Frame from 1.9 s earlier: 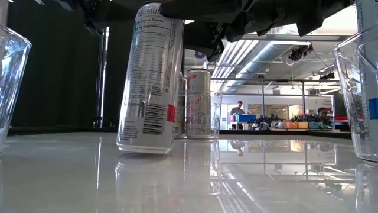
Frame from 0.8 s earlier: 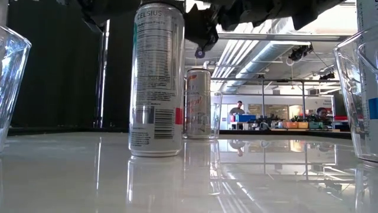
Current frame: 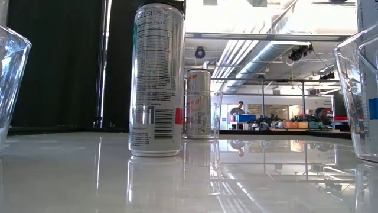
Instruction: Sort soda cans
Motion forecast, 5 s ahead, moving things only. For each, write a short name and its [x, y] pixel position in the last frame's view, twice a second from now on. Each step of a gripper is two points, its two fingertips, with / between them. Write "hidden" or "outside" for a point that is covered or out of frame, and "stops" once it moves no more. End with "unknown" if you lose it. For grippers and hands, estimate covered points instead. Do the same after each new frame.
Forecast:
silver Celsius can with red band: [157, 79] [157, 79] [155, 79] [156, 74] [159, 54] hidden hidden hidden hidden hidden [0, 63]
robot's left gripper: outside [188, 17]/outside [182, 19]/outside [180, 33]/[161, 3] outside outside outside outside outside outside outside

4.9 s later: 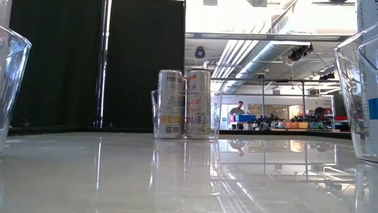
silver Celsius can with red band: [0, 62] [0, 66] [0, 67] [1, 70] [11, 71] stops
clear bin of red-banded cans: [1, 90] [1, 90] [1, 90] [6, 91] [17, 92] stops
robot's left gripper: outside outside outside outside outside outside outside outside outside outside [115, 2]/outside
robot's right gripper: outside outside outside outside outside outside outside outside outside/[267, 1] outside outside

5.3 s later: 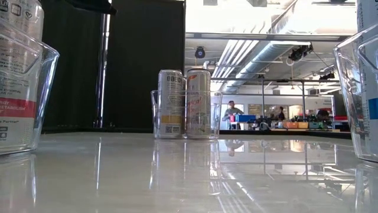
robot's left gripper: [115, 1]/outside [114, 3]/[112, 0] [116, 10]/[115, 9] [117, 13]/[115, 11] [119, 21]/[116, 23] [119, 22]/[117, 24] [121, 25]/[120, 28] stops

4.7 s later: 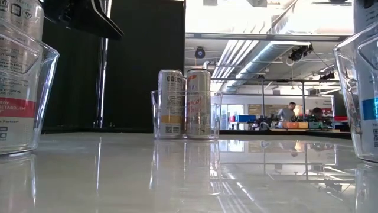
clear bin of blue-banded cans: [367, 95] [364, 93] [364, 93] [348, 93] [331, 92] [314, 94] [310, 96] [316, 95] [300, 96] [298, 102] [298, 102]
robot's right gripper: outside outside [377, 54]/outside [373, 63]/[375, 63] [306, 47]/[306, 47] [271, 40]/[271, 41] [288, 47]/[288, 48] [305, 51]/[305, 51] [283, 54]/[283, 54] [293, 47]/[284, 51] [314, 30]/[299, 40]

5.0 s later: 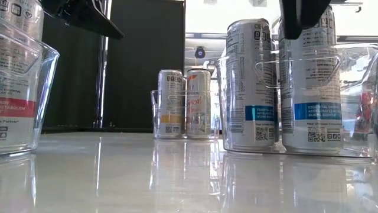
clear bin of blue-banded cans: [298, 102] [298, 102] [298, 102] [298, 102] [304, 103] [294, 108] [274, 113] [262, 115] [256, 115] [252, 116] [250, 116]
robot's left gripper: [122, 28]/[121, 28] [122, 28]/[121, 28] [122, 28]/[121, 28] [122, 29]/[121, 28] [122, 29]/[121, 28] [122, 29]/[121, 28] [124, 29]/[124, 27] [128, 32]/[129, 30] [129, 35]/[132, 33] stops
robot's right gripper: [314, 30]/[299, 40] [302, 33]/[290, 42] [283, 55]/[281, 59] [297, 66]/[296, 66] [303, 66]/[303, 66] [302, 75]/[302, 75] [281, 91]/[281, 91] [251, 98]/[251, 98] [253, 96]/[253, 96] [254, 96]/[254, 95] [251, 99]/[250, 98]

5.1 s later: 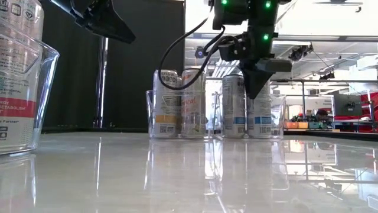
silver Celsius can with red band: [11, 71] [11, 71] [11, 71] [11, 71] [11, 71] [11, 71] [11, 71] [11, 71] [11, 71] [18, 73] [56, 81]
clear bin of red-banded cans: [17, 92] [17, 92] [17, 92] [17, 92] [17, 92] [17, 92] [17, 92] [17, 92] [17, 92] [21, 93] [46, 98]
clear bin of yellow-banded cans: [181, 115] [181, 115] [181, 115] [185, 115] [189, 115] stops
robot's left gripper: [131, 34]/[135, 31] [129, 36]/[133, 34] [116, 67]/[116, 64] [142, 95]/[146, 96] [158, 111]/[160, 114] [154, 106]/[156, 109] [119, 21]/[117, 19] outside outside stops
robot's right gripper: [251, 99]/[249, 97] [239, 65]/[236, 63] [202, 40]/[201, 43] [177, 102]/[177, 102] [193, 112]/[193, 112] [194, 103]/[194, 103] [167, 50]/[167, 50] outside [35, 6]/[14, 2] [6, 50]/outside [42, 74]/[42, 74]

